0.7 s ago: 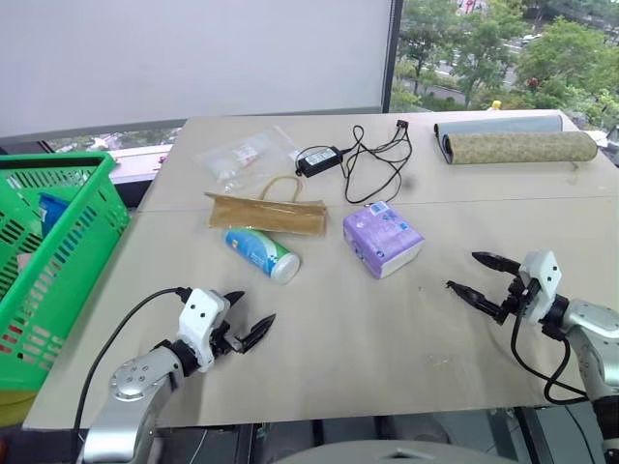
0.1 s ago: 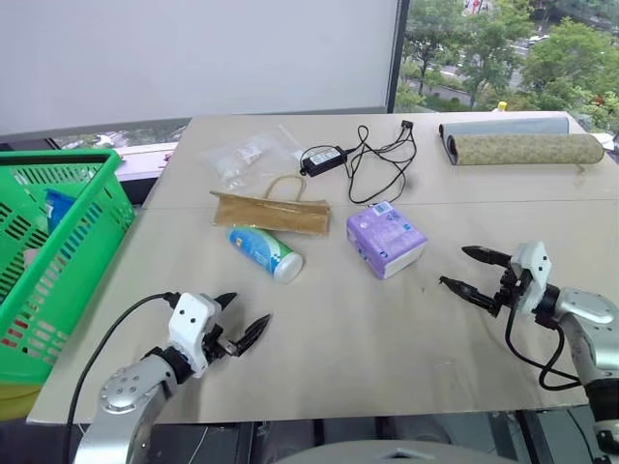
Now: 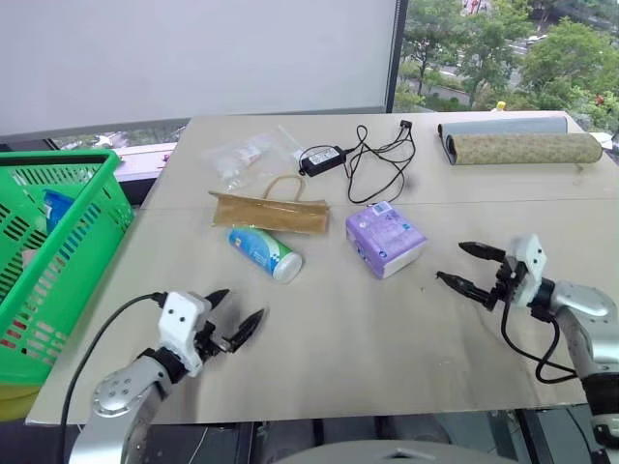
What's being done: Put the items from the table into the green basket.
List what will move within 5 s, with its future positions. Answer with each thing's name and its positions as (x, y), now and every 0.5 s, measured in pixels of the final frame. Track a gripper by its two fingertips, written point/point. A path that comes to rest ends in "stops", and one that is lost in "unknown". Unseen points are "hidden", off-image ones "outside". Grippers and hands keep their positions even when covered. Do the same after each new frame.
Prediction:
brown paper bag: (271, 213) (296, 177) (321, 141) (405, 135) (507, 176) (505, 205) (505, 205) (498, 206) (491, 206) (498, 208) (513, 212)
blue and green canister: (264, 253) (272, 249) (280, 245) (274, 248) (259, 254) (265, 249) (277, 245) (276, 248) (224, 208) hidden hidden
purple tissue pack: (386, 240) (394, 240) (403, 241) (396, 241) (380, 240) (385, 241) (390, 243) (386, 244) (382, 245) (388, 245) (400, 247)
left gripper: (230, 289)/(264, 309) (218, 277)/(255, 299) (205, 266)/(247, 289) (221, 241)/(262, 264) (242, 225)/(280, 239) (228, 239)/(264, 236) (241, 232)/(276, 229) (253, 237)/(281, 235) (207, 209)/(230, 207) (143, 175)/(177, 171) (92, 154)/(142, 148)
right gripper: (458, 244)/(436, 274) (423, 202)/(409, 223) (387, 161)/(381, 172) (422, 144)/(422, 149) (476, 160)/(466, 177) (409, 180)/(388, 220) (374, 208)/(361, 255) (379, 214)/(365, 258) (375, 208)/(358, 252) (373, 198)/(356, 241) (379, 190)/(361, 231)

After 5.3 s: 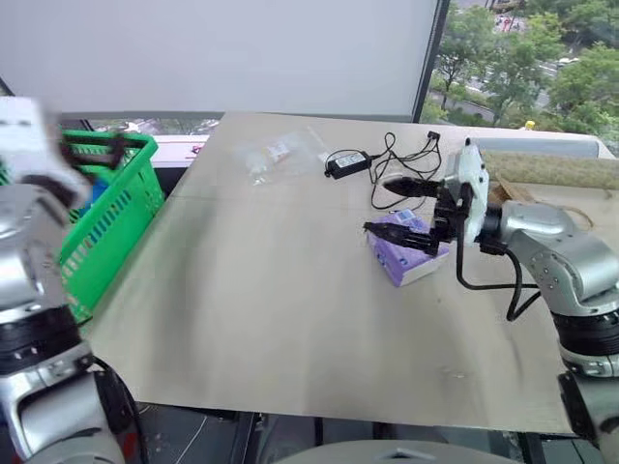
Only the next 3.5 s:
brown paper bag: (522, 215) (501, 206) (489, 200) (485, 201) (487, 201) (551, 230) (544, 225) (530, 219)
blue and green canister: hidden hidden hidden hidden hidden (29, 278) (30, 283) (23, 294)
purple tissue pack: (407, 247) (385, 243) (375, 242) (371, 242) (161, 138) (2, 176) hidden hidden
left gripper: (62, 141)/(122, 133) (328, 232)/(359, 241) (342, 230)/(368, 235) (350, 228)/(356, 230) (126, 128)/(135, 126) outside outside (272, 259)/(307, 273)
right gripper: (382, 185)/(364, 225) (419, 206)/(395, 242) (429, 210)/(403, 246) (427, 214)/(401, 251) (396, 192)/(374, 230) (352, 155)/(339, 198) (387, 202)/(369, 237) (433, 259)/(407, 282)

